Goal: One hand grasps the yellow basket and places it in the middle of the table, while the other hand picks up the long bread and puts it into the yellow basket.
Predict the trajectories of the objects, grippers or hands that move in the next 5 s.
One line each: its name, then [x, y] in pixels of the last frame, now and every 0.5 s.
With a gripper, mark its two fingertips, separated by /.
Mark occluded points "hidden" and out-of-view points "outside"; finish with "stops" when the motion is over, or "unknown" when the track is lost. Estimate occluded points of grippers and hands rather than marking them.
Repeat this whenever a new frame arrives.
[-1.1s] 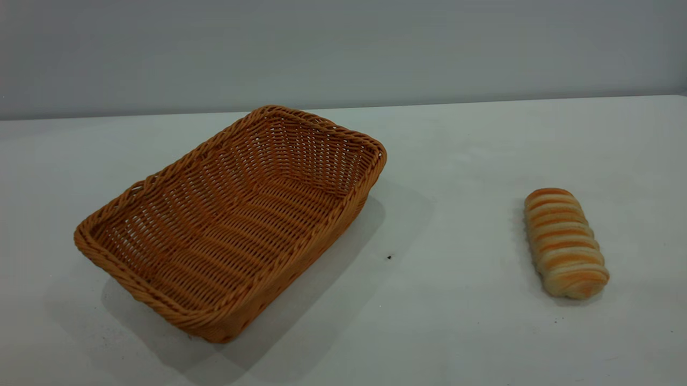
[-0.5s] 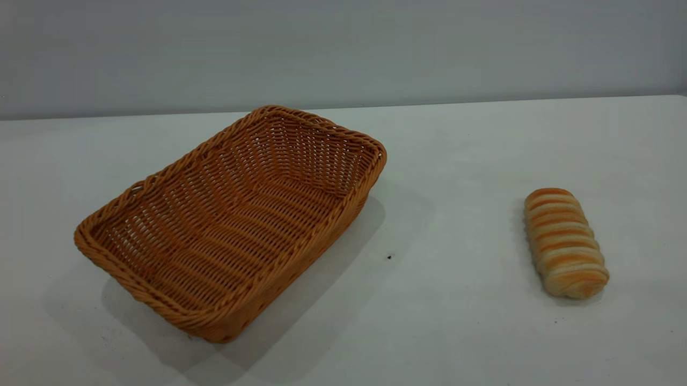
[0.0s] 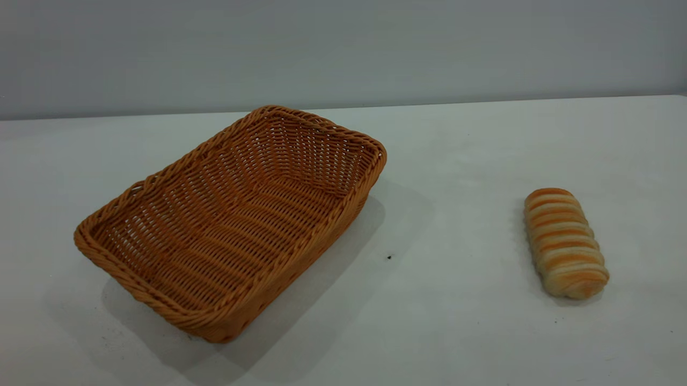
yellow-brown wicker basket: [231, 223] [231, 223] [231, 223] [231, 223] [231, 223] [235, 226] [262, 219] [309, 194] [325, 211] [332, 210] [333, 210]
long striped bread: [566, 243] [566, 243] [566, 243] [566, 243] [566, 243] [566, 243] [566, 243] [566, 243] [566, 243] [567, 242] [500, 124]
robot's left gripper: outside outside outside outside/[9, 195] [88, 289]/[137, 251] [111, 326]/[147, 296] [151, 265]/[159, 259] [213, 195]/[220, 193] [221, 223]/[241, 218] [171, 136]/[215, 131] outside
robot's right gripper: outside outside outside [571, 39]/[614, 41] [482, 82]/[522, 84] [482, 82]/[521, 83] [516, 88]/[557, 92] [593, 132]/[638, 135] [563, 220]/[604, 222] [564, 240]/[569, 240] [525, 105]/[529, 105]

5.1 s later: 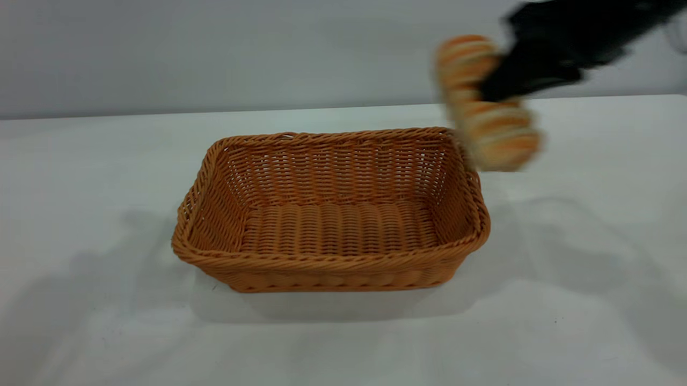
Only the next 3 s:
long striped bread: [487, 103] [360, 208] [371, 220] [361, 225] stops
robot's right gripper: [488, 100]/[492, 101] [349, 197]/[367, 194] [473, 108]/[505, 111] outside outside outside outside

